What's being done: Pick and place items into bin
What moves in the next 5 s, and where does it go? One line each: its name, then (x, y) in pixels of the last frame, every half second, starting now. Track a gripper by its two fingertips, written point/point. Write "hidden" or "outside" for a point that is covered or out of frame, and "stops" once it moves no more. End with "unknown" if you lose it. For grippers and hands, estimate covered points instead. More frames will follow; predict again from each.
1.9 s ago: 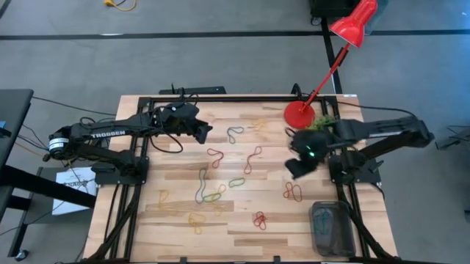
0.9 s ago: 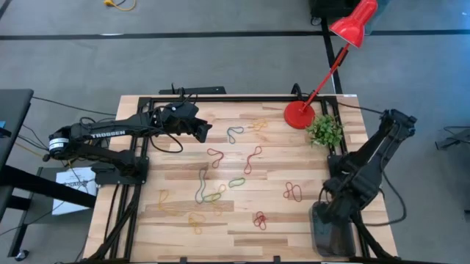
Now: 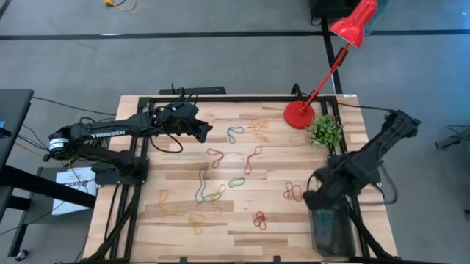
robot's left gripper: (208, 124)/(212, 127) (208, 124)/(212, 126) (205, 122)/(210, 123) (188, 113)/(193, 114) stops
robot's right gripper: (322, 204)/(327, 203) (289, 152)/(293, 150) (244, 140)/(246, 137) (227, 132)/(229, 129) (228, 133)/(231, 130) (229, 135)/(232, 132) (228, 140)/(231, 138) (225, 141)/(225, 141) (251, 136)/(251, 136) (296, 168)/(296, 168) (334, 201)/(334, 201)

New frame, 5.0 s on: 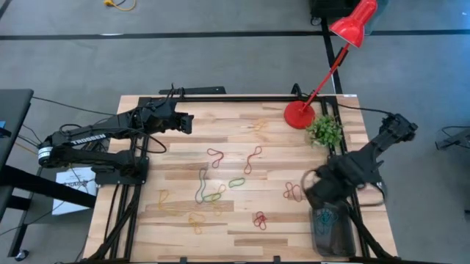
blue rubber band: (201, 186) (201, 186) (201, 186) (201, 186) (201, 186) (201, 186) (201, 186) (202, 184) (204, 182) (213, 158) (221, 135)
robot's left gripper: (188, 114)/(194, 116) (188, 114)/(193, 116) (188, 114)/(193, 116) (189, 115)/(194, 117) (195, 131)/(199, 134) (192, 158)/(195, 162) (200, 163)/(202, 168) (199, 167)/(202, 172) (207, 170)/(207, 170) (219, 134)/(219, 134) (220, 126)/(220, 126)
robot's right gripper: (334, 201)/(334, 201) (345, 217)/(345, 217) (340, 222)/(340, 222) (324, 232)/(329, 230) (291, 194)/(296, 191) (266, 139)/(270, 138) (253, 123)/(258, 121) (256, 124)/(261, 122) (255, 128)/(259, 125) (232, 128)/(235, 124) (218, 130)/(220, 127)

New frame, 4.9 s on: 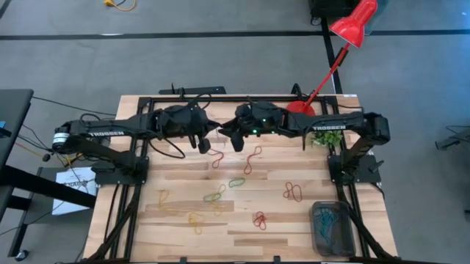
blue rubber band: (221, 135) (222, 135) (224, 136) (225, 136) hidden hidden hidden hidden hidden (328, 224) (328, 222)
robot's left gripper: (220, 125)/(220, 125) (220, 126)/(220, 126) (219, 125)/(219, 125) (218, 123)/(220, 128) (217, 120)/(219, 125) (219, 120)/(221, 125) (228, 121)/(230, 126) (228, 116)/(230, 121) (230, 120)/(231, 125) (231, 120)/(232, 124) (226, 116)/(228, 120)
robot's right gripper: (218, 131)/(220, 127) (218, 129)/(220, 126) (219, 128)/(219, 128) (223, 131)/(223, 131) (261, 170)/(261, 170) (308, 174)/(308, 174) (340, 200)/(340, 200) (338, 218)/(338, 218) (329, 219)/(333, 218) (325, 222)/(331, 219) (302, 167)/(306, 165)

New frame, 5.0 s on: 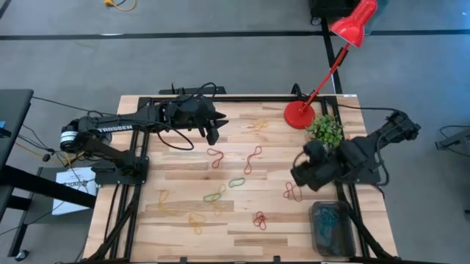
robot's left gripper: (226, 116)/(228, 120) (222, 100)/(224, 104) (212, 86)/(215, 90) stops
robot's right gripper: (302, 167)/(306, 165) (293, 136)/(297, 133) (267, 119)/(270, 116) (262, 126)/(266, 123) (264, 124)/(268, 122) (264, 128)/(268, 127) (261, 127)/(265, 125) (259, 124)/(263, 123) (259, 124)/(261, 123) (258, 126)/(261, 125) (257, 130)/(262, 128)

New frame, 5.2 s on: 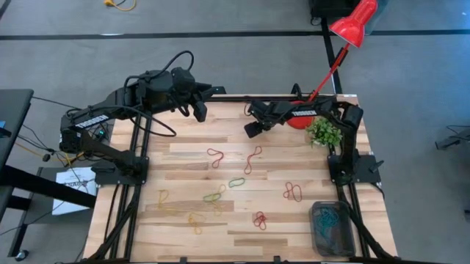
robot's left gripper: (211, 86)/(215, 91) (211, 87)/(215, 91) (211, 88)/(214, 92) (211, 88)/(214, 92) (211, 88)/(214, 92) (211, 87)/(214, 92) (211, 85)/(214, 89) (210, 74)/(214, 79) (211, 67)/(215, 72) stops
robot's right gripper: (255, 129)/(260, 127) (257, 132)/(261, 130) (256, 134)/(261, 132) (256, 136)/(256, 135) (260, 137)/(260, 137) (266, 160)/(266, 160) (279, 177)/(279, 177) (314, 204)/(314, 204) (340, 226)/(340, 226) (334, 230)/(334, 230) (330, 237)/(334, 235)

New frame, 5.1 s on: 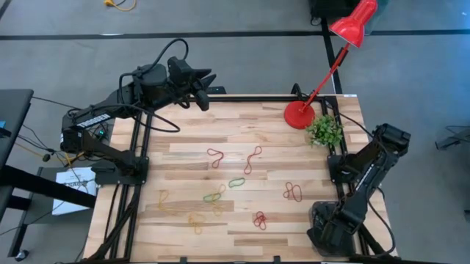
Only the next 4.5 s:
robot's left gripper: (211, 70)/(215, 75) (211, 72)/(215, 76) (211, 101)/(214, 106) (197, 148)/(199, 153) (176, 166)/(177, 171) (165, 175)/(168, 179) (163, 184)/(166, 187) (161, 188)/(163, 192) stops
robot's right gripper: (329, 237)/(334, 234) (326, 238)/(333, 235) (290, 206)/(293, 201) (272, 185)/(275, 180) (268, 177)/(270, 172) (267, 176)/(269, 171) stops

